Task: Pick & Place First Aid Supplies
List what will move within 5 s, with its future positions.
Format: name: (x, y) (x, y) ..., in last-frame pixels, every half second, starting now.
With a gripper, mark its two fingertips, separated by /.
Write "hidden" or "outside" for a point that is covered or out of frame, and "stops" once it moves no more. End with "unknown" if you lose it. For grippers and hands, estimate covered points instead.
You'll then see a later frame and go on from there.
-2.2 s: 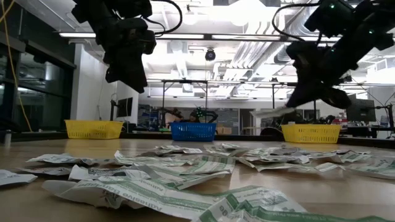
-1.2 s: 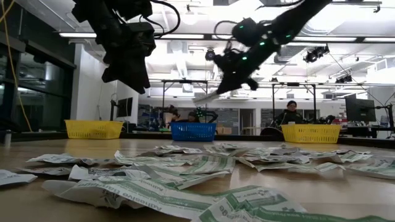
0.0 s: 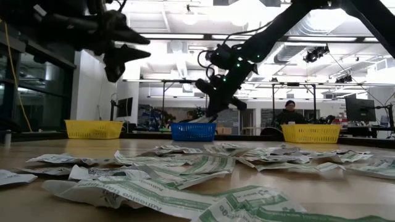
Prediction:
small gray printed sachet: (349, 152) (349, 152) (349, 152) (349, 152) (349, 152) (349, 152) (349, 152) (349, 152) (349, 152) (349, 152) (334, 142)
robot's left gripper: (151, 42)/(150, 30) (131, 55)/(131, 44) (118, 62)/(117, 51) (115, 62)/(114, 51) (114, 62)/(112, 51) (112, 60)/(109, 49) (112, 60)/(109, 49) (112, 61)/(109, 49) (111, 64)/(108, 53) stops
robot's right gripper: (206, 116)/(206, 116) (206, 117)/(206, 117) (205, 117)/(209, 119) (231, 100)/(238, 103) (294, 84)/(302, 85) (343, 110)/(358, 113) (354, 143)/(374, 148) (360, 151)/(380, 157) (353, 149)/(373, 156) (355, 156)/(369, 160) (361, 157)/(361, 157)

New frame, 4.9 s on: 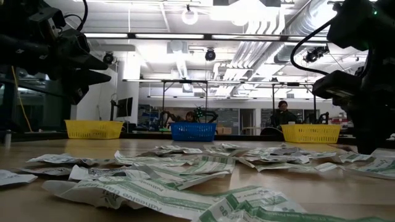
small gray printed sachet: (347, 149) (285, 115) (238, 62) (226, 46) (223, 41) (221, 40) (220, 42) (190, 54) hidden hidden hidden
robot's left gripper: (110, 66)/(108, 55) (111, 65)/(108, 53) (125, 40)/(124, 29) (158, 37)/(164, 21) (198, 28)/(207, 11) (213, 31)/(224, 16) (216, 32)/(217, 31) (199, 45)/(199, 44) (87, 39)/(87, 39) outside outside
robot's right gripper: (364, 160)/(365, 160) (302, 115)/(302, 115) (249, 69)/(249, 69) (235, 51)/(235, 51) (232, 49)/(232, 49) (231, 48)/(231, 48) (230, 47)/(230, 47) (236, 42)/(238, 47) (247, 50)/(251, 57) stops

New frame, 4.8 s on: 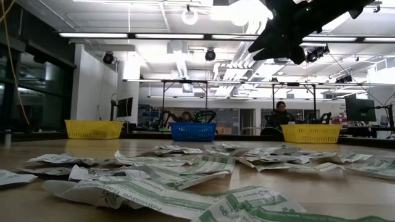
robot's left gripper: outside outside outside outside (69, 54)/(69, 45) (139, 47)/(141, 39) (147, 43)/(147, 35) (148, 43)/(148, 37) (145, 46)/(145, 41) stops
robot's right gripper: (248, 52)/(252, 59) (248, 53)/(252, 59) (249, 54)/(253, 61) (249, 72)/(251, 79) (324, 120)/(332, 123) (385, 124)/outside outside outside outside outside outside

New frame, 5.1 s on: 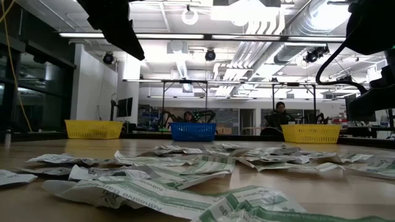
small white sachet: hidden hidden (339, 103) (252, 28) hidden hidden hidden hidden hidden hidden (15, 10)
robot's left gripper: (144, 47)/(144, 42) (143, 47)/(143, 42) (145, 46)/(145, 40) (181, 9)/outside outside outside outside outside outside outside outside
robot's right gripper: outside outside (357, 112)/(357, 112) (240, 20)/(240, 20) outside outside outside outside outside outside outside

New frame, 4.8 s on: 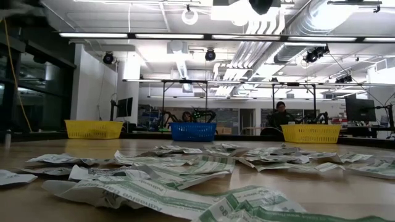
robot's left gripper: outside outside outside outside outside outside (65, 25)/(68, 19) (99, 8)/outside (111, 7)/outside stops
robot's right gripper: outside outside outside outside outside/(240, 4) (246, 49)/(252, 60) (274, 114)/(284, 122) (283, 138)/(292, 144) (277, 148)/(285, 155) (288, 155)/(294, 159) (295, 159)/(295, 159)

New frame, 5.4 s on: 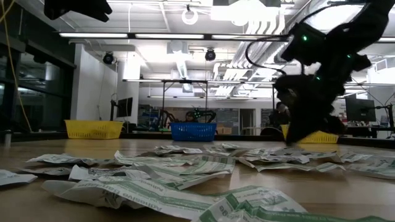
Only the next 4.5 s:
white adhesive bandage packet: (276, 150) (235, 106) (212, 101) (204, 113) (201, 121) hidden hidden hidden hidden hidden
robot's left gripper: (109, 8)/(112, 0) (99, 14)/(102, 7) (97, 38)/(98, 29) (93, 35)/(91, 24) (89, 32)/(86, 21) (86, 33)/(82, 21) (85, 35)/(81, 23) stops
robot's right gripper: (286, 146)/(286, 146) (237, 92)/(237, 92) (217, 93)/(217, 93) (201, 111)/(201, 111) (203, 118)/(204, 118) (206, 109)/(213, 113) (226, 99)/(232, 104) (230, 122)/(231, 128) (230, 138)/(231, 139) (231, 139)/(231, 139)

